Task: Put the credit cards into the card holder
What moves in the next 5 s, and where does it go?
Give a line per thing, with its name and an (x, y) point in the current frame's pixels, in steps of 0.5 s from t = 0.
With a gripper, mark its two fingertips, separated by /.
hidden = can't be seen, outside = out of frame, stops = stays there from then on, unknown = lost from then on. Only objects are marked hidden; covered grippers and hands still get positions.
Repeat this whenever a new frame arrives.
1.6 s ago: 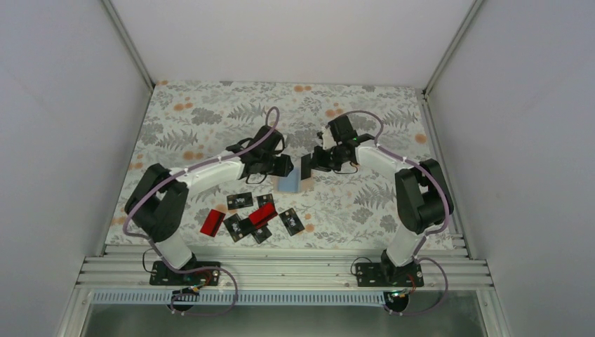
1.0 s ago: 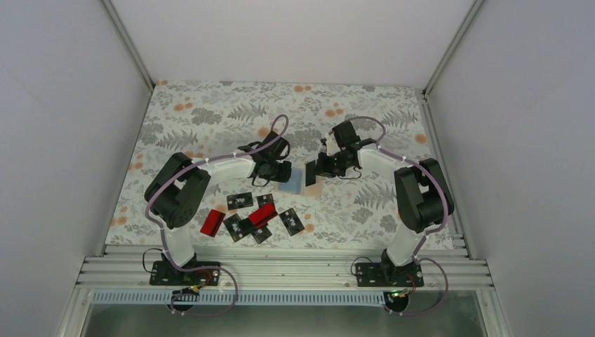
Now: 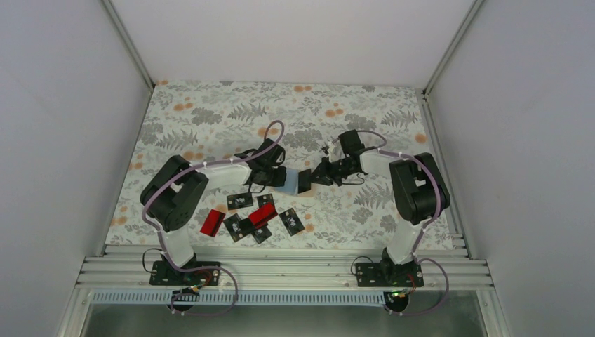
robot's left gripper: (281, 179)/(282, 179) (280, 180)/(281, 180) (280, 180)/(281, 180) (280, 180)/(281, 180) (280, 181)/(280, 181) (279, 182)/(279, 182) (278, 184)/(278, 184) (278, 184)/(278, 184) (273, 185)/(276, 185) (267, 185)/(268, 185) (268, 185)/(269, 185)
robot's right gripper: (308, 179)/(309, 180) (307, 181)/(308, 181) (306, 179)/(306, 179) (304, 177)/(304, 178) (301, 182)/(302, 183) (298, 184)/(299, 184) (300, 181)/(300, 181) (298, 182)/(299, 182) stops

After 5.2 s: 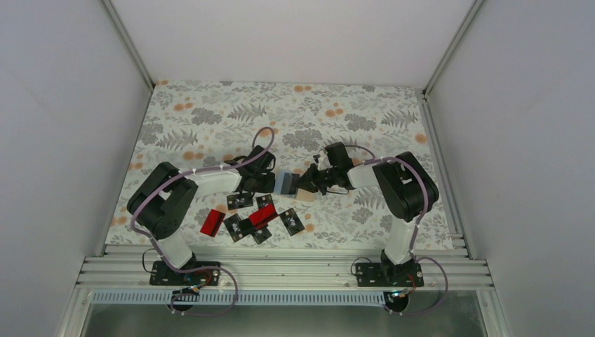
beige card holder with blue sleeves: (294, 185) (295, 184) (295, 184) (299, 184) (303, 185) stops
robot's left gripper: (269, 185)/(269, 185) (269, 185)/(269, 185) (269, 185)/(269, 185) (270, 185)/(270, 186) (269, 187)/(270, 187) (279, 182)/(279, 182) (293, 180)/(293, 180) (294, 180)/(295, 180) (295, 181)/(295, 181) (287, 181)/(298, 182) (289, 184)/(300, 185)
robot's right gripper: (294, 184)/(295, 185) (290, 183)/(290, 184) (288, 183)/(289, 184) (285, 180)/(292, 184) (285, 176)/(305, 184) (296, 176)/(309, 178) (302, 181)/(305, 181) (304, 183)/(305, 183) stops

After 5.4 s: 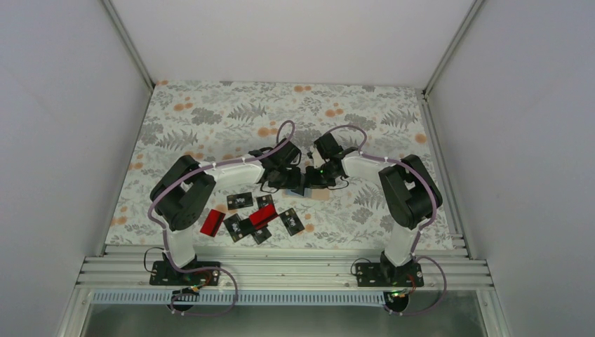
black credit card: (299, 184) (300, 184) hidden hidden hidden (312, 183) stops
black credit card: (291, 222) (291, 222) (291, 222) (291, 222) (291, 222) (291, 222) (291, 222) (292, 223) (293, 228) (295, 233) (297, 239)
robot's left gripper: (293, 184)/(299, 184) (299, 183)/(299, 183) (300, 180)/(300, 180) (308, 183)/(317, 184) (318, 187)/(332, 190) (279, 205)/(294, 207) (286, 201)/(300, 204) (289, 207)/(301, 210) (294, 218)/(305, 222) (298, 225)/(309, 229) (301, 209)/(313, 213)
robot's right gripper: (306, 186)/(306, 186) (305, 185)/(307, 186) (313, 172)/(319, 172) (334, 175)/(341, 176) (336, 170)/(351, 174) (314, 197)/(329, 199) (315, 219)/(331, 222) (315, 224)/(332, 227) (315, 231)/(332, 234) (315, 234)/(332, 238) (311, 246)/(327, 251)

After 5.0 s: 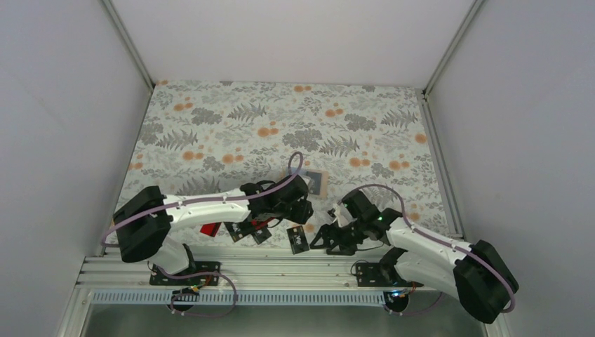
black credit card: (297, 239) (297, 239) (298, 239) (298, 239) (298, 239) (298, 238) (296, 234) (304, 214) (313, 196) (315, 189) (313, 177)
robot's left gripper: (300, 208)/(312, 212) (291, 216)/(300, 219) (291, 224)/(297, 226) (290, 230)/(295, 232) (293, 230)/(297, 232) (294, 230)/(298, 232) (293, 228)/(297, 230) (283, 205)/(290, 207) (276, 180)/(283, 181) (287, 176)/(294, 177) (291, 179)/(298, 180)
robot's right gripper: (311, 247)/(327, 252) (305, 251)/(323, 257) (302, 248)/(317, 256) (295, 248)/(309, 256) (293, 245)/(306, 253) (295, 239)/(306, 244) (301, 240)/(302, 240) (307, 219)/(308, 219) (318, 198)/(319, 198) (321, 192)/(321, 192) (318, 181)/(318, 181)

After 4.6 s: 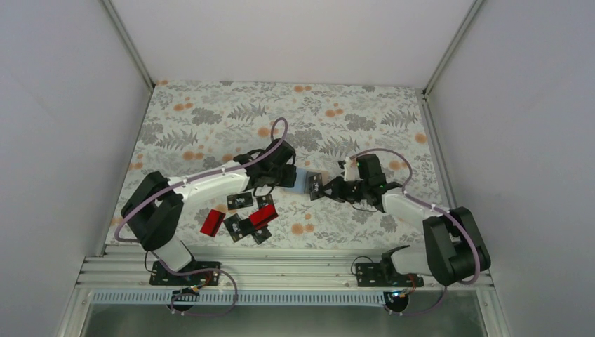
black credit card: (315, 187) (312, 172) (309, 169) (307, 171) (304, 173) (303, 174) (302, 177) (301, 179) (304, 181) stops
robot's left gripper: (288, 176)/(295, 176) (292, 181)/(299, 182) (286, 182)/(291, 182) (280, 188)/(284, 188) stops
robot's right gripper: (320, 190)/(320, 191) (316, 177)/(317, 177) (313, 172)/(313, 173) (311, 173)/(311, 173) (308, 177)/(309, 177) (307, 178)/(307, 178) (304, 181)/(305, 181) (302, 183)/(305, 185) (301, 185)/(306, 187) (301, 179)/(315, 183) (300, 172)/(318, 175)

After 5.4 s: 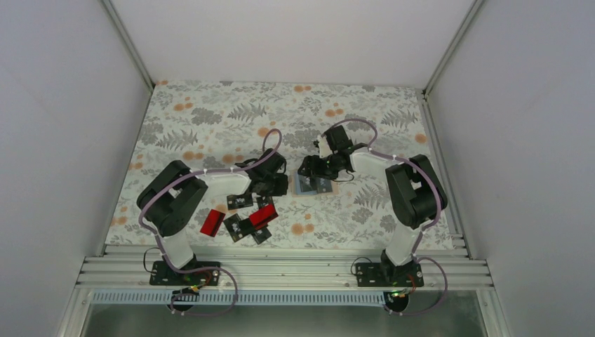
robot's left gripper: (284, 189)/(284, 189) (287, 187)/(287, 187) (288, 186)/(288, 186) (288, 186)/(288, 186) (284, 186)/(285, 186) (288, 190)/(291, 190) (288, 190)/(292, 190) (289, 190)/(292, 190) (291, 188)/(295, 188) (289, 188)/(300, 188) (293, 190)/(304, 190)
robot's right gripper: (298, 172)/(315, 175) (298, 174)/(313, 177) (296, 177)/(311, 179) (294, 180)/(310, 183) (295, 178)/(313, 180) (303, 173)/(312, 174) (309, 177)/(310, 177) (310, 181)/(311, 181) stops

